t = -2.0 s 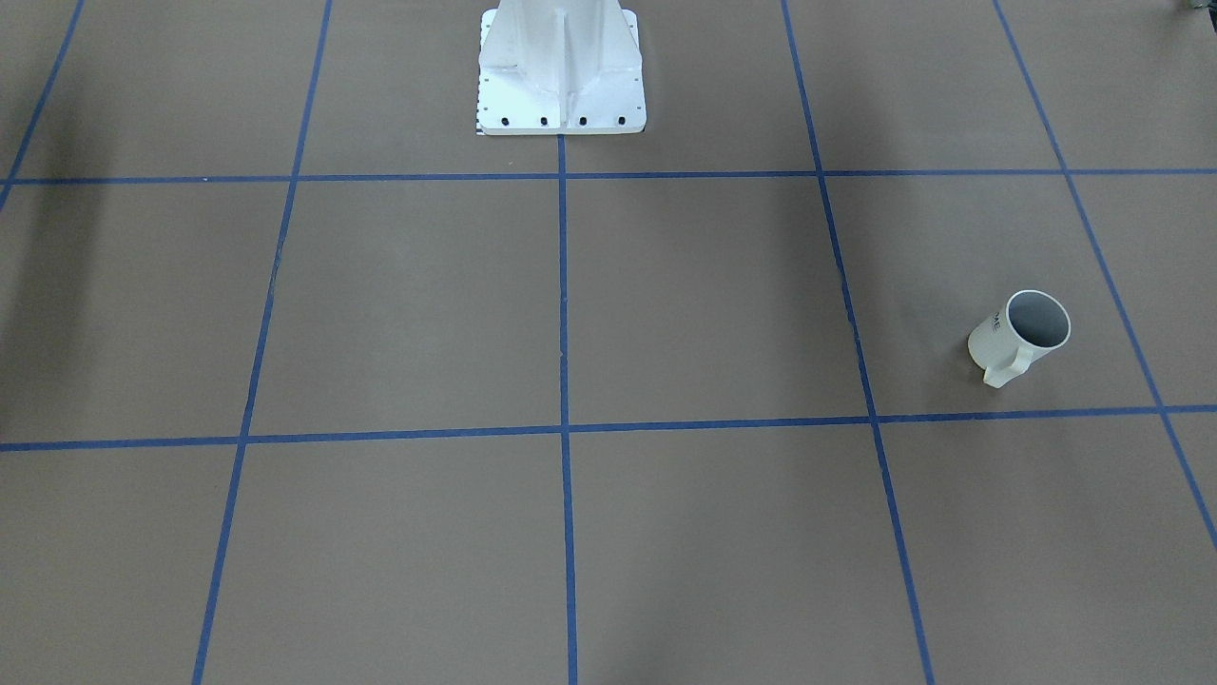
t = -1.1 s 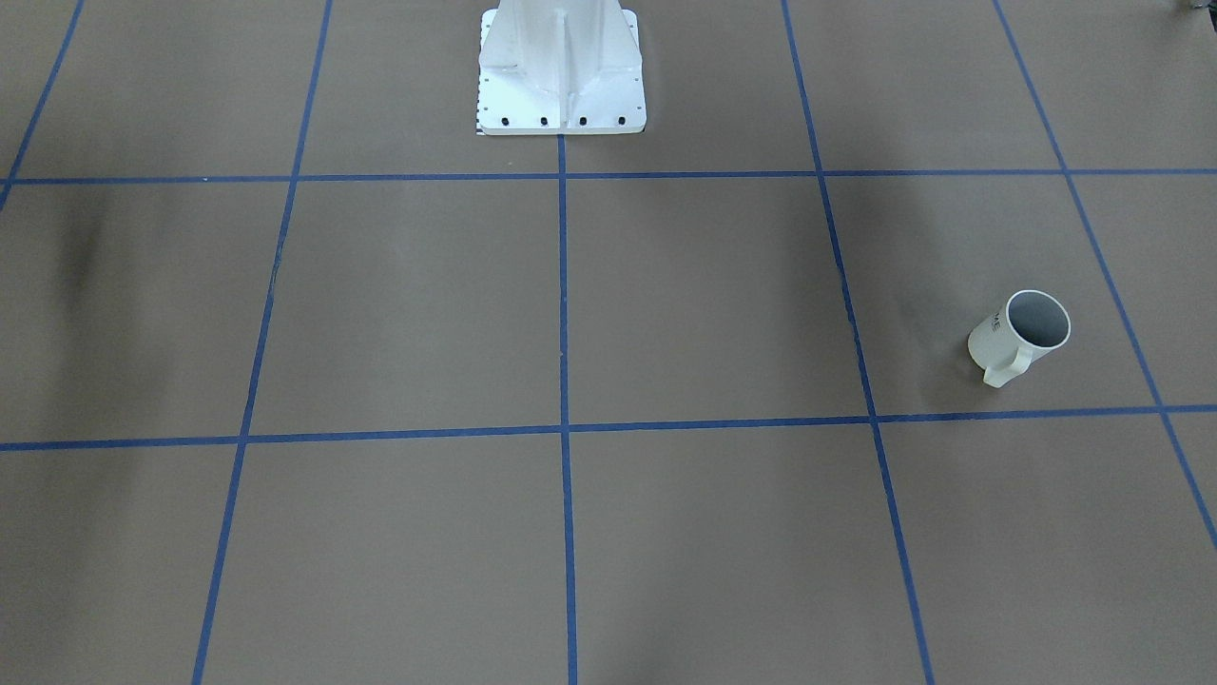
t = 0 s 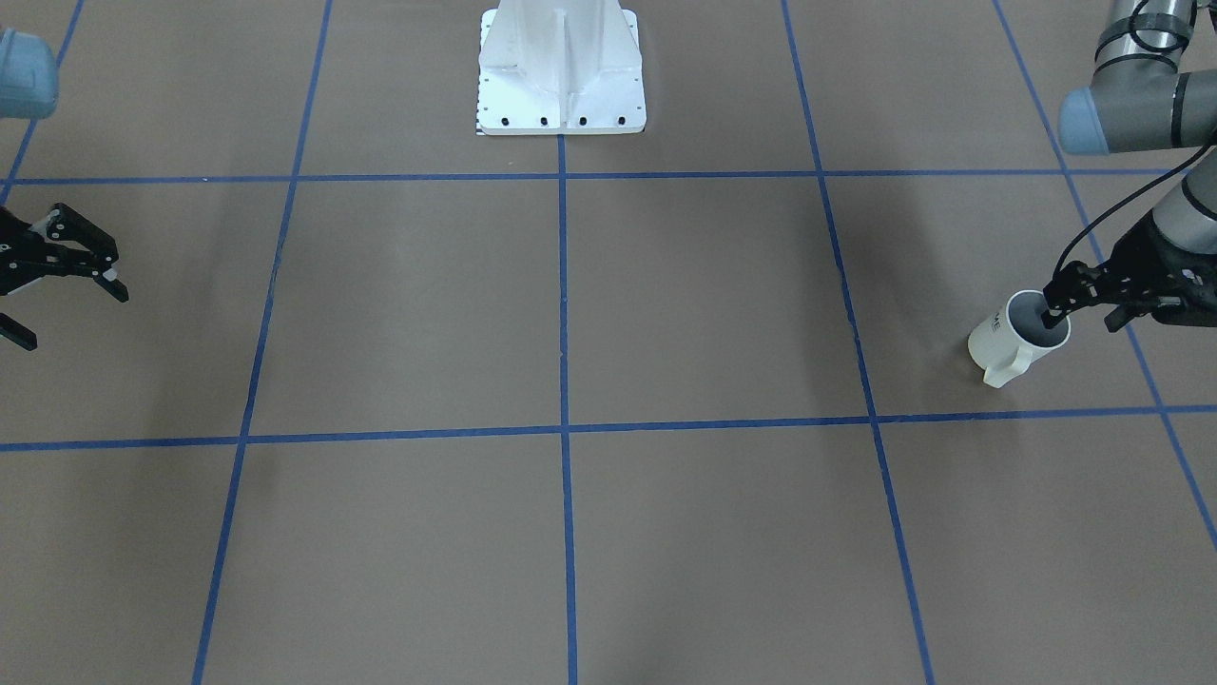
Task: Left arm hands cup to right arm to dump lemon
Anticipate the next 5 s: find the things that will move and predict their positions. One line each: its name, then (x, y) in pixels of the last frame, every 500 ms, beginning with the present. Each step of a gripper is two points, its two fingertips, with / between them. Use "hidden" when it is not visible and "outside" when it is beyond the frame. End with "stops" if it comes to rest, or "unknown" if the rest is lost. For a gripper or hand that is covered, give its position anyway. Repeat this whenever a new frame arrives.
white mug: (1017, 337) (1020, 339) (1016, 339) (995, 334) (915, 336) (812, 335) (709, 333) (655, 318) (618, 298) (581, 278) (559, 258)
robot's left gripper: (1107, 326)/(1045, 322) (1077, 333)/(1049, 332) (1062, 328)/(1060, 328) (1042, 319)/(1039, 319) (970, 318)/(967, 318) (842, 301)/(840, 303) (739, 294)/(737, 296) (694, 305)/(692, 306) (661, 289)/(659, 290) (622, 253)/(620, 254) (598, 227)/(596, 228)
robot's right gripper: (121, 299)/(36, 344) (127, 298)/(43, 343) (133, 299)/(49, 346) (180, 321)/(92, 369) (336, 334)/(258, 386) (444, 316)/(373, 375) (537, 280)/(472, 331) (587, 244)/(521, 286) stops

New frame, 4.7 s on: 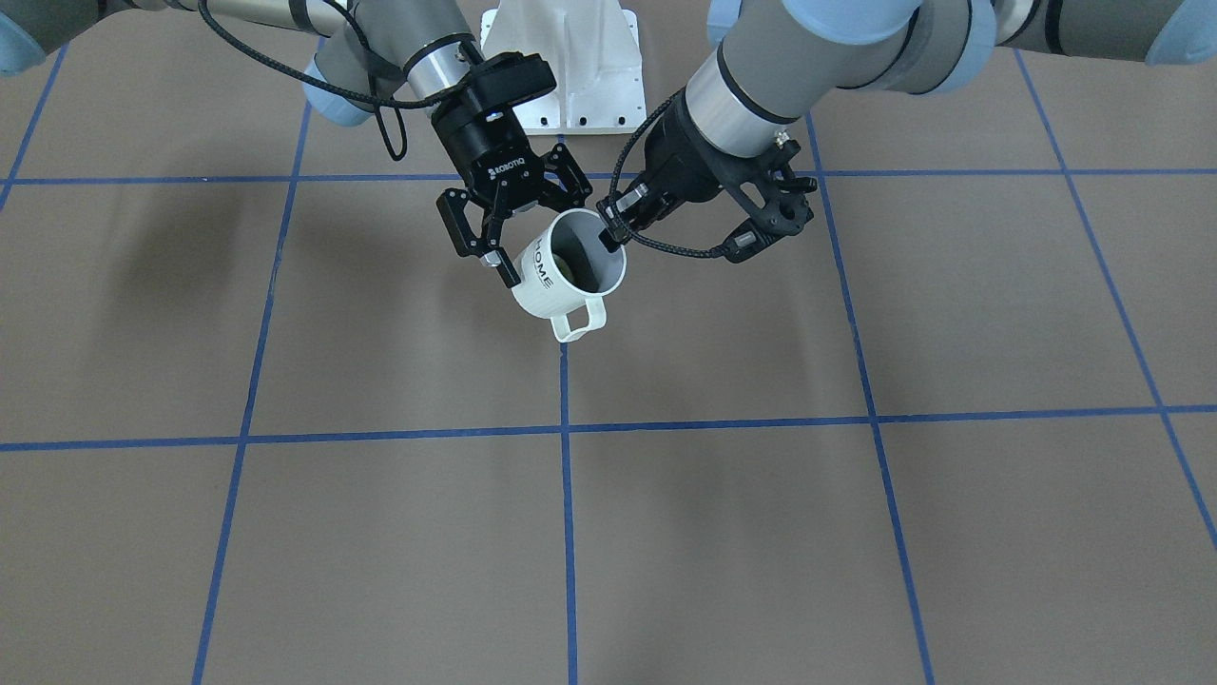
white mug: (567, 270) (555, 250) (549, 250) (544, 252) (523, 265) (492, 286) (449, 310) (354, 331) (207, 347) (59, 364) hidden
lemon slice: (557, 272) (544, 252) (539, 251) (536, 254) (515, 267) (481, 287) (437, 309) (344, 327) (202, 338) (60, 349) hidden
robot's left gripper: (611, 242)/(609, 243) (593, 219)/(591, 220) (590, 213)/(587, 214) (603, 211)/(581, 218) (740, 219)/(675, 233) (909, 261)/(846, 256) (1105, 314)/(1024, 297) outside/(1143, 279) outside/(1178, 259) outside/(1171, 232) outside/(1164, 235)
robot's right gripper: (585, 248)/(518, 283) (584, 249)/(517, 284) (581, 253)/(519, 286) (573, 260)/(514, 291) (557, 273)/(500, 300) (515, 295)/(455, 319) (474, 315)/(410, 343) (413, 336)/(346, 367) (345, 348)/(271, 382) (134, 353)/(31, 398) outside

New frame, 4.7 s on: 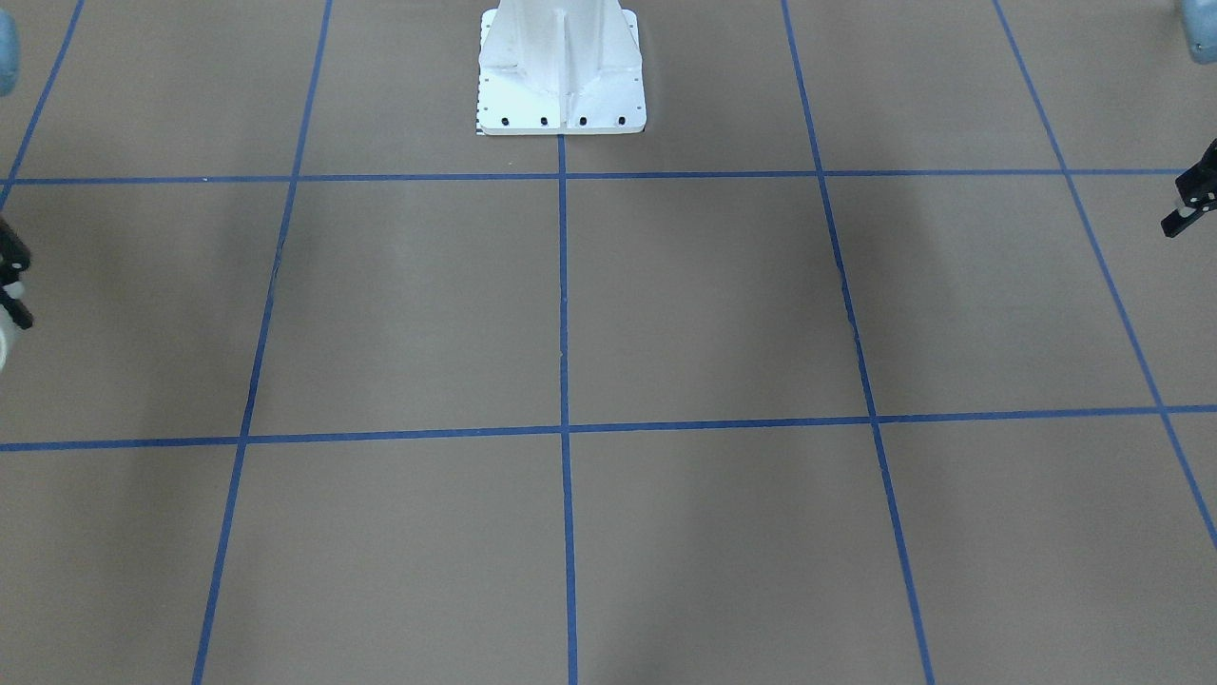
robot's right gripper: (33, 331)/outside outside outside outside outside outside outside outside outside outside outside

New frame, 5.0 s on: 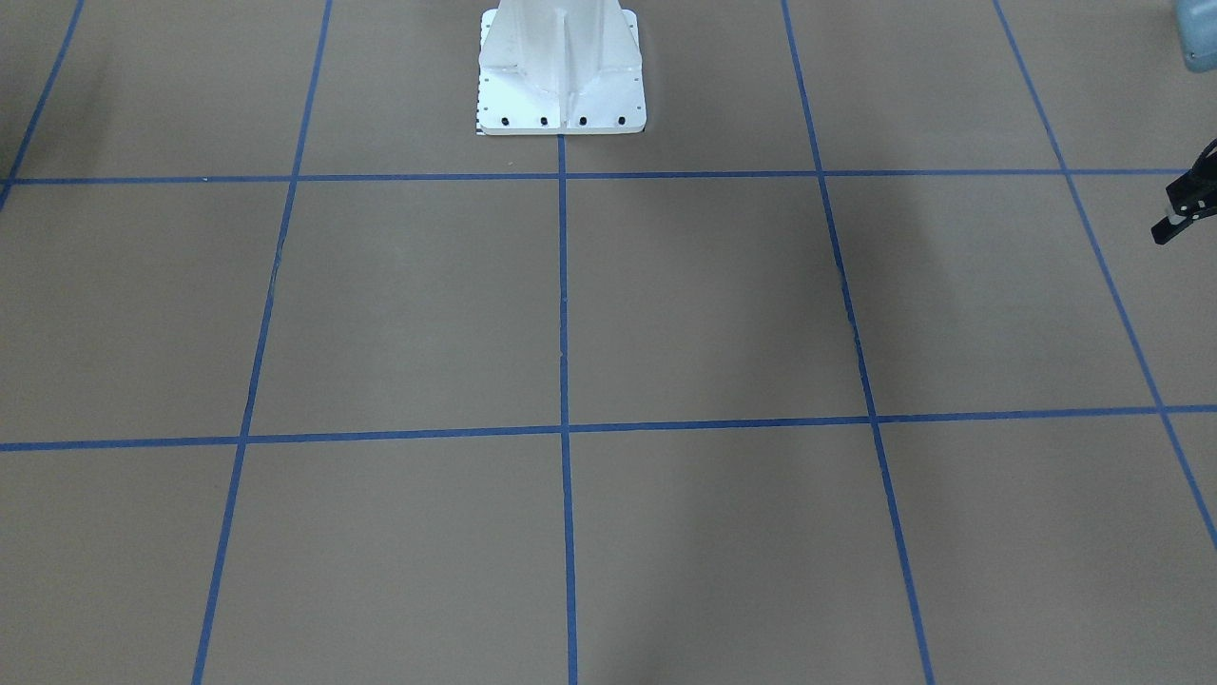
white mug: hidden hidden hidden hidden hidden hidden hidden (10, 382) (43, 399) (122, 382) (215, 354)
robot's left gripper: outside/(1157, 240) outside/(1156, 240) outside/(1157, 241) outside/(1157, 242) outside/(1152, 243) (1201, 265)/(1128, 248) (1135, 274)/(1066, 261) (1014, 272)/(947, 257) (962, 267)/(894, 249) (949, 265)/(881, 248) (950, 238)/(882, 226)
robot's right gripper: outside outside outside outside outside outside outside (54, 364)/outside (109, 384)/(28, 448) (171, 372)/(89, 437) (319, 330)/(244, 391)

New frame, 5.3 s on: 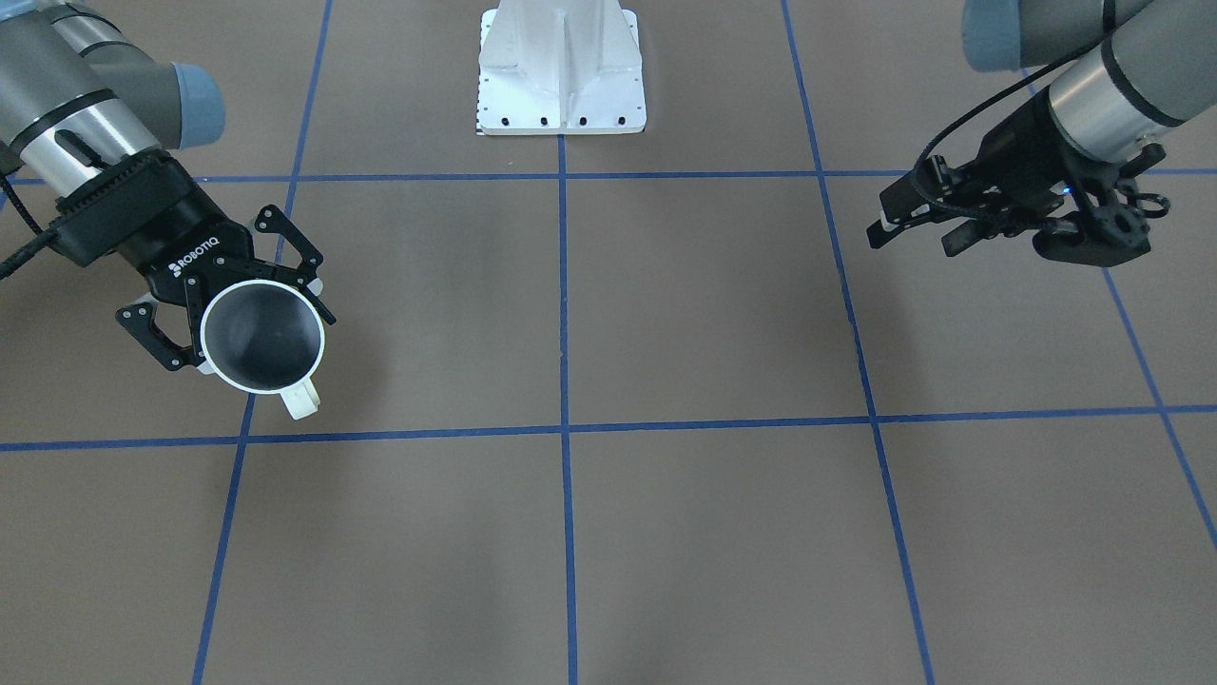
white mug: (264, 339) (313, 352) (409, 333) (512, 309) (559, 295) (563, 288) (565, 284) (565, 284) (564, 283) (563, 281) (593, 289)
robot's left gripper: (941, 249)/(872, 240) (870, 252)/(798, 241) (798, 273)/(723, 270) (752, 272)/(676, 276) (701, 263)/(623, 272) (666, 260)/(591, 267) (630, 257)/(589, 261) (614, 259)/(601, 260) (614, 263)/(608, 263) stops
robot's right gripper: (330, 325)/(254, 384) (360, 349)/(283, 397) (472, 341)/(399, 377) (566, 311)/(498, 339) (587, 304)/(519, 330) (592, 298)/(524, 324) (593, 296)/(524, 322) (592, 296)/(523, 322) (592, 290)/(520, 316) (591, 262)/(514, 291) (587, 216)/(513, 244)

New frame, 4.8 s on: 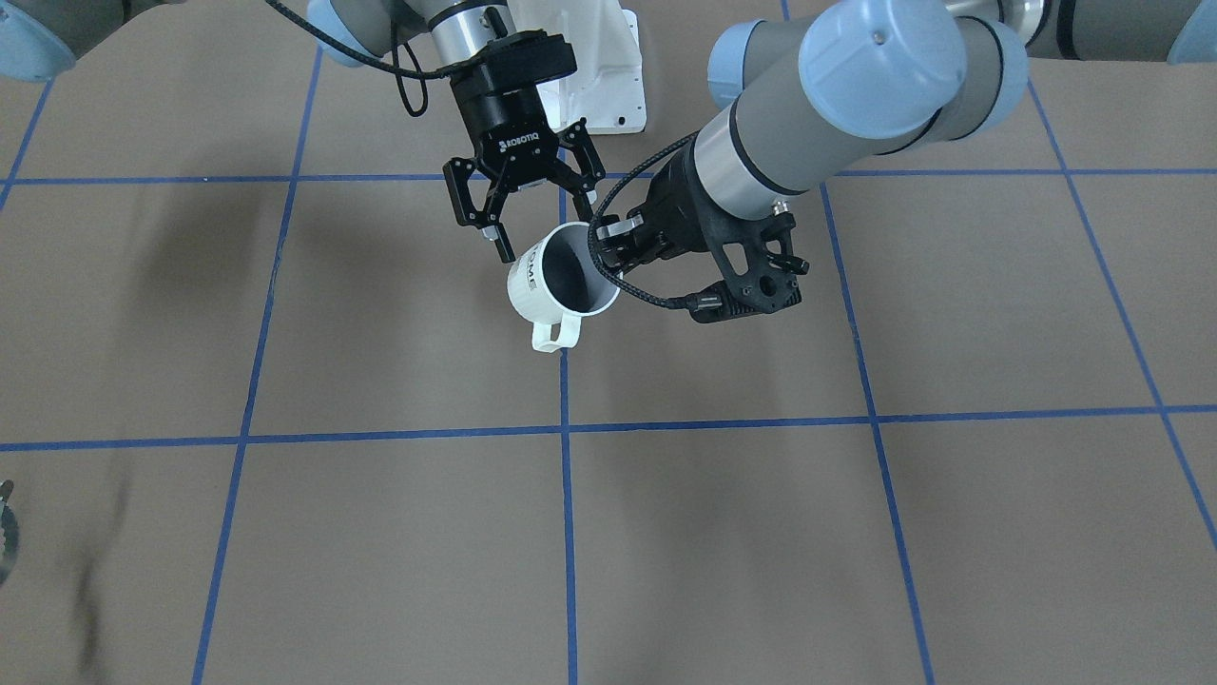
white mug: (563, 280) (653, 308) (743, 337) (829, 361) (889, 354) (949, 347) (991, 341) stops
robot's left gripper: (613, 267)/(610, 267) (650, 306)/(646, 306) (753, 370)/(749, 371) (892, 341)/(889, 341) (1005, 323)/(1001, 324) (1031, 326)/(1028, 326) (1042, 327)/(1024, 326) (1172, 289)/(1099, 278) outside outside outside
robot's right gripper: (588, 233)/(512, 261) (579, 190)/(503, 219) (514, 240)/(431, 273) (382, 323)/(288, 350) (230, 377)/(129, 400) (81, 388)/outside (30, 384)/outside outside outside outside outside

